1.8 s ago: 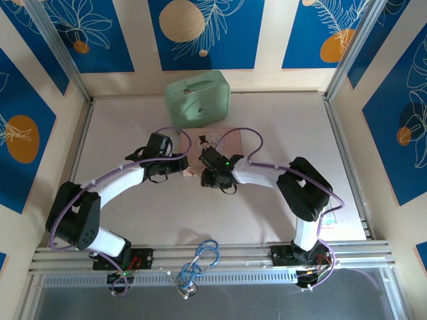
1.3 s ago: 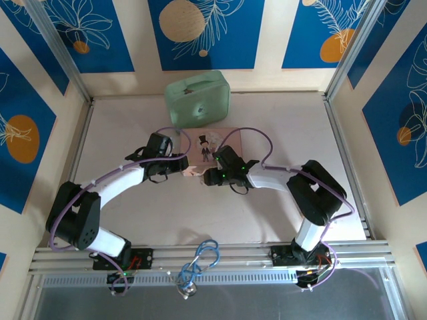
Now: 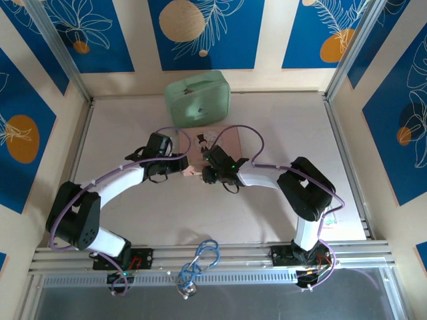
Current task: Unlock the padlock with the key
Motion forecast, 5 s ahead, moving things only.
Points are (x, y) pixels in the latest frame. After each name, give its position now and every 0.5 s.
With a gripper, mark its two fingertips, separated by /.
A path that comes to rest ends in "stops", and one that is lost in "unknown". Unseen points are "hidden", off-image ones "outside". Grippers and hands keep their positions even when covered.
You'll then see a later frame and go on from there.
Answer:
robot's right gripper: (208, 174)/(214, 173) (211, 173)/(214, 173) (214, 182)/(224, 183) (210, 176)/(222, 176) (212, 178)/(221, 178) (211, 176)/(220, 176) (209, 177)/(219, 177) (211, 177)/(220, 176) (211, 180)/(221, 178) (212, 174)/(221, 173) (212, 174)/(220, 174)

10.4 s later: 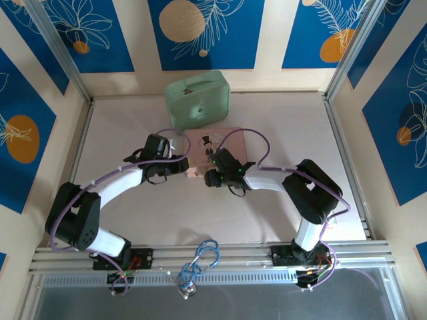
robot's right gripper: (210, 178)/(220, 177) (212, 178)/(217, 177) (214, 178)/(215, 178) (219, 178)/(220, 178) (220, 178)/(220, 178) (219, 176)/(219, 176) (218, 175)/(225, 176) (214, 174)/(221, 174) stops

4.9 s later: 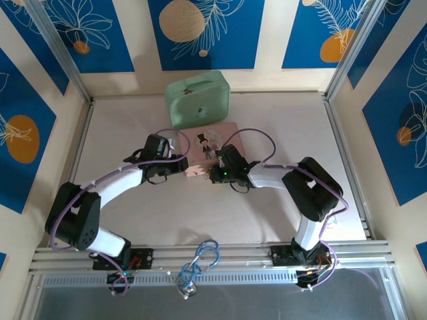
small silver key on ring: (207, 177) (207, 177) (210, 180) (208, 177) (208, 174) (208, 173) (209, 173) (210, 174) (211, 175) (216, 179) (216, 179)
robot's left gripper: (178, 166)/(186, 164) (178, 166)/(186, 164) (178, 166)/(186, 164) (177, 165)/(184, 163) (174, 173)/(184, 170) (182, 151)/(194, 147) (185, 152)/(195, 148) (185, 152)/(194, 149) (186, 154)/(194, 151) (188, 161)/(196, 157) (188, 162)/(196, 159)
robot's right gripper: (213, 175)/(214, 175) (212, 175)/(213, 175) (215, 176)/(216, 176) (214, 172)/(215, 172) (215, 169)/(215, 169) (215, 170)/(215, 170) (215, 169)/(216, 169) (216, 168)/(217, 169) (219, 172)/(219, 172) (224, 175)/(224, 175) (224, 175)/(224, 176)

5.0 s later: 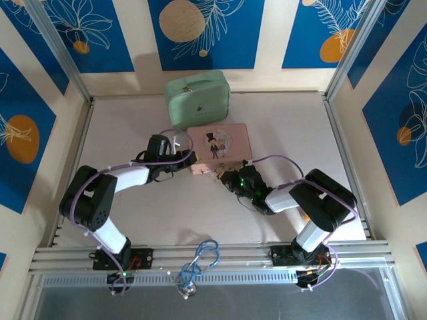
small blue padlock: (220, 174) (220, 174) (220, 174) (221, 172) (221, 172) (222, 171) (225, 172) (230, 175) (234, 177) (222, 193) (212, 203)
small silver key on ring: (216, 179) (216, 179) (216, 179) (217, 177) (218, 176) (218, 175) (222, 176) (227, 178) (232, 180) (220, 185) (209, 195)
robot's left gripper: (188, 162)/(196, 159) (188, 163)/(195, 160) (187, 163)/(195, 160) (188, 164)/(195, 160) (188, 164)/(195, 160) (188, 164)/(195, 161) (188, 164)/(195, 161) (187, 164)/(195, 161) (179, 165)/(189, 161) (175, 154)/(186, 152) (187, 175)/(197, 174)
robot's right gripper: (224, 175)/(224, 176) (222, 175)/(222, 175) (223, 174)/(223, 174) (225, 173)/(225, 173) (225, 172)/(226, 172) (227, 171)/(227, 171) (233, 169)/(233, 169) (239, 169)/(239, 169) (237, 173)/(238, 174) (225, 190)/(225, 190) (214, 200)/(214, 200)

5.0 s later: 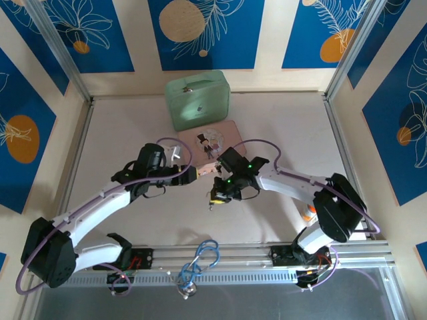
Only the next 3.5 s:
small blue padlock: (212, 203) (215, 206) (220, 209) stops
robot's left gripper: (187, 175)/(197, 174) (186, 176)/(197, 174) (186, 176)/(196, 175) (181, 146)/(194, 146) (131, 133)/(158, 132) (111, 157)/(134, 154) (120, 152)/(143, 151) (123, 152)/(146, 151)
robot's right gripper: (214, 200)/(214, 200) (216, 204)/(217, 204) (220, 203)/(225, 205) (233, 163)/(244, 165) (258, 156)/(284, 154) (299, 167)/(323, 176) (274, 151)/(295, 153) (272, 148)/(293, 149)

